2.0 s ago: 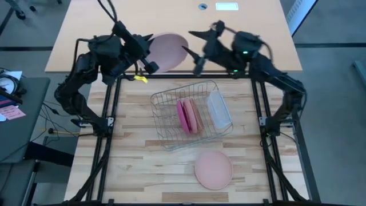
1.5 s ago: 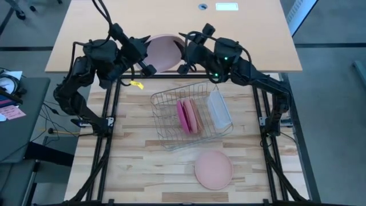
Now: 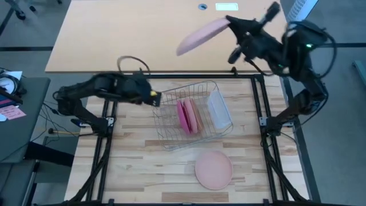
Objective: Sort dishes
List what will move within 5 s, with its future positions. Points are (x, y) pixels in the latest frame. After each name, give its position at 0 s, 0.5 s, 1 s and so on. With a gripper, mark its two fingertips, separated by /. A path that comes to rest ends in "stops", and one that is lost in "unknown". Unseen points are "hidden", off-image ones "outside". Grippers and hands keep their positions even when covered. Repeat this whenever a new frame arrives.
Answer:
light pink plate: (204, 36) (212, 49) (219, 61) (220, 65) (218, 69) (215, 83) (194, 101) (177, 98) (172, 100) (167, 102) (162, 105)
robot's left gripper: (151, 97)/(157, 98) (154, 110)/(160, 108) (148, 111)/(154, 110) (149, 117)/(157, 117) (152, 118)/(158, 118) (151, 108)/(154, 108) (154, 95)/(157, 96) (146, 85)/(149, 86) (133, 92)/(136, 92) (144, 107)/(148, 107) (153, 103)/(156, 104)
robot's right gripper: (224, 16)/(224, 16) (242, 25)/(242, 25) (240, 40)/(240, 40) (238, 44)/(238, 44) (234, 46)/(234, 45) (224, 63)/(224, 63) (196, 79)/(196, 79) (175, 78)/(175, 78) (163, 79)/(163, 79) (157, 90)/(157, 90) (157, 87)/(157, 87)

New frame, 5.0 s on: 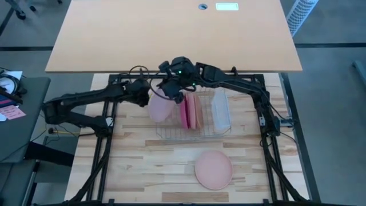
light pink plate: (162, 105) (160, 106) (159, 104) (159, 99) (160, 93) (163, 96) (164, 97) (163, 99) (164, 93) (169, 77) (167, 88)
robot's left gripper: (153, 103)/(156, 104) (146, 93)/(149, 94) (133, 70)/(136, 71) (140, 76)/(143, 78) (147, 78)/(152, 82) (155, 82)/(157, 83) (154, 83)/(154, 83) (154, 83)/(154, 83) (153, 77)/(153, 77) (155, 65)/(155, 65) (157, 74)/(157, 74)
robot's right gripper: (157, 87)/(157, 87) (157, 86)/(157, 86) (158, 83)/(158, 83) (163, 75)/(163, 75) (165, 73)/(165, 72) (167, 75)/(167, 75) (168, 75)/(168, 75) (169, 81)/(169, 73) (187, 67)/(192, 57) (203, 84)/(211, 77) (186, 87)/(194, 83)

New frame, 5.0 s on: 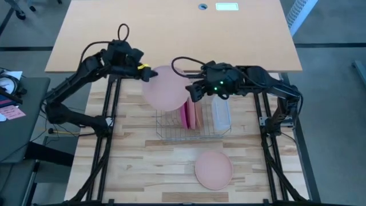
light pink plate: (167, 88) (163, 106) (164, 109) (163, 109) (167, 113) (171, 117) (173, 113) (172, 107) (168, 105) (165, 109) (167, 109)
robot's left gripper: (157, 74)/(157, 74) (163, 97)/(163, 97) (163, 100)/(163, 100) (163, 100)/(163, 100) (163, 100)/(163, 100) (164, 97)/(165, 97) (162, 72)/(164, 72) (148, 64)/(151, 64) (146, 64)/(150, 65) (146, 69)/(149, 70) (145, 77)/(148, 79)
robot's right gripper: (186, 87)/(194, 83) (180, 116)/(181, 105) (177, 123)/(176, 115) (174, 127)/(173, 119) (174, 127)/(173, 124) (173, 127)/(173, 126) (171, 125)/(171, 125) (161, 99)/(161, 99) (161, 98)/(161, 98) (155, 104)/(155, 104) (160, 98)/(160, 98)

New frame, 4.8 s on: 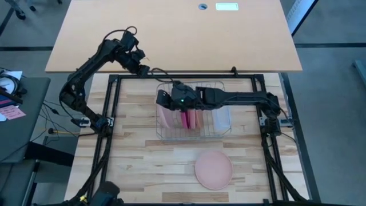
light pink plate: (165, 110) (170, 107) (186, 90) (220, 84) (201, 83) (175, 93) (170, 103) (172, 108) (171, 110) (171, 111) (173, 112)
robot's left gripper: (145, 76)/(148, 77) (146, 78)/(148, 79) (146, 77)/(149, 78) (148, 74)/(151, 75) (148, 73)/(151, 74) (149, 71)/(152, 72) (151, 75)/(153, 76) (152, 78)/(155, 79) (154, 82)/(157, 83) (153, 86)/(156, 87) (154, 86)/(156, 87)
robot's right gripper: (158, 101)/(158, 101) (162, 99)/(162, 99) (181, 81)/(181, 81) (221, 81)/(221, 81) (202, 74)/(202, 74) (174, 82)/(174, 82) (169, 100)/(169, 100) (170, 101)/(170, 101) (167, 103)/(167, 103) (169, 104)/(169, 104) (172, 105)/(172, 105)

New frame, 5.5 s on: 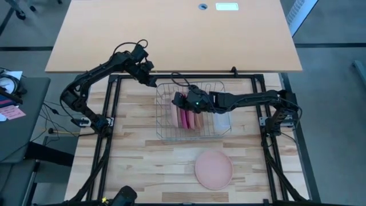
light pink plate: (214, 170) (214, 170) (214, 170) (214, 170) (214, 170) (214, 170) (214, 170) (214, 170) (214, 171) (212, 173) (200, 168)
robot's left gripper: (154, 86)/(157, 87) (154, 85)/(157, 86) (154, 85)/(157, 86) (153, 84)/(156, 85) (147, 76)/(150, 77) (146, 59)/(147, 61) (144, 64)/(144, 67) (144, 65)/(145, 68) (147, 67)/(147, 70) stops
robot's right gripper: (173, 101)/(173, 101) (174, 102)/(175, 103) (173, 102)/(175, 103) (175, 102)/(176, 103) (198, 98)/(200, 98) (226, 139)/(232, 138) (228, 174)/(237, 172) (224, 178)/(233, 177) (227, 173)/(234, 172) (229, 173)/(229, 173) (221, 171)/(221, 171)

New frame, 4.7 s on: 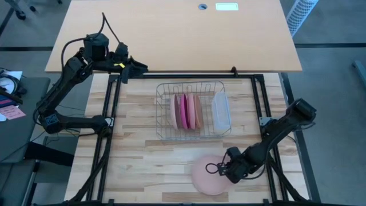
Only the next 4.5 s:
light pink plate: (212, 175) (193, 164) (178, 106) (189, 49) (209, 19) (221, 16) (214, 23) (208, 30) (205, 38) (203, 46)
robot's left gripper: (148, 67)/(148, 70) (145, 61)/(145, 64) (129, 51)/(129, 55) (135, 45)/(136, 48) (148, 45)/(150, 47) (150, 43)/(151, 45) (151, 44)/(152, 46) (152, 47)/(153, 49) (152, 45)/(153, 47) (155, 41)/(155, 42)
robot's right gripper: (228, 171)/(228, 171) (211, 160)/(211, 160) (195, 107)/(195, 107) (211, 54)/(211, 54) (228, 29)/(228, 29) (240, 25)/(240, 25) (230, 43)/(230, 43) (222, 43)/(222, 43) (216, 62)/(216, 62) (218, 57)/(218, 57)

